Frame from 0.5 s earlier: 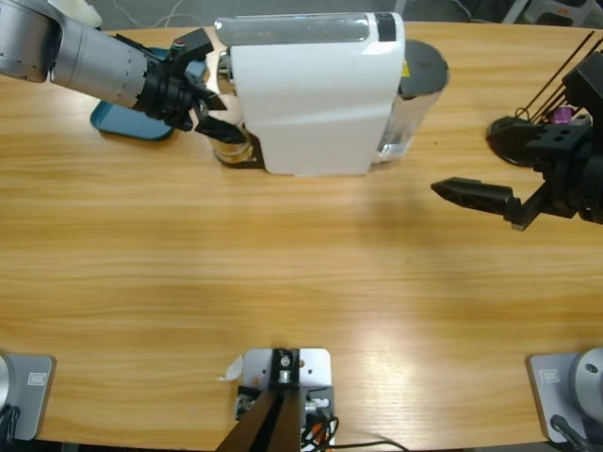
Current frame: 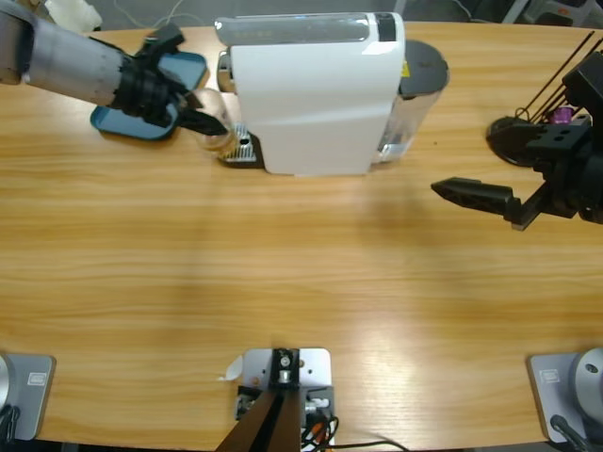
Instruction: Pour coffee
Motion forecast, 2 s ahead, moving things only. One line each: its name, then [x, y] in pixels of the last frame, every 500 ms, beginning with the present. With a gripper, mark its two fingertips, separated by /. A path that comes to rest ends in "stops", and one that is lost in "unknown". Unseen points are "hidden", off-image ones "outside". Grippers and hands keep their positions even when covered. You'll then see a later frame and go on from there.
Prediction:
glass cup with coffee: [211, 123] [170, 103] [128, 83] stops
robot's left gripper: [202, 113]/[202, 113] [119, 62]/[119, 62] [101, 69]/[134, 73] [99, 72]/[138, 76] [75, 103]/[114, 130]
robot's right gripper: [456, 191]/[507, 144] [456, 191]/[507, 144] [456, 191]/[507, 144] [459, 191]/[510, 143] [475, 183]/[527, 135]

